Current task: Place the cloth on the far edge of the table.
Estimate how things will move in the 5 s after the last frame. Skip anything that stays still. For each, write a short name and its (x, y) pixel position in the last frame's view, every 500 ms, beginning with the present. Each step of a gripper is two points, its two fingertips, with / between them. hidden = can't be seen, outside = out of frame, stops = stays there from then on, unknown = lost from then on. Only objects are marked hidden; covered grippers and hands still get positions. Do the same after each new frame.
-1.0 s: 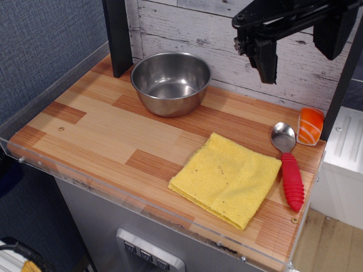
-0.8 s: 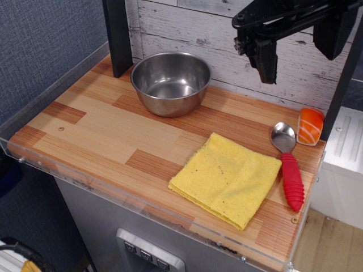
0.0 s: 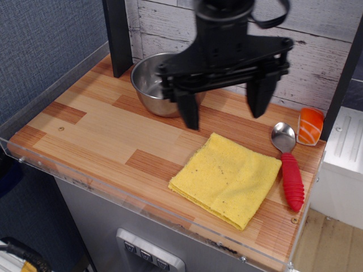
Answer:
yellow folded cloth: (226, 179) (226, 179) (226, 179) (226, 179) (226, 179) (227, 179) (207, 194) (190, 182) (172, 170) (146, 156) (129, 141)
black robot gripper: (193, 129)/(257, 117) (175, 147)/(232, 141) (201, 150)/(252, 147) (206, 168)/(256, 166) (193, 184)/(239, 181) (194, 185)/(239, 181) (171, 200)/(217, 197) (155, 190)/(199, 184) (139, 181)/(180, 172) (114, 167)/(155, 158) (100, 152)/(139, 143)

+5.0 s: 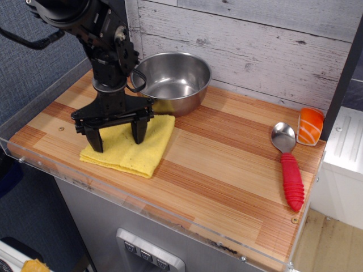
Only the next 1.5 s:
yellow folded cloth: (129, 141) (110, 134) (100, 130) (90, 127)
black robot gripper: (100, 152)/(139, 143) (80, 142)/(119, 133) (71, 131)/(110, 119) (61, 121)/(101, 105)

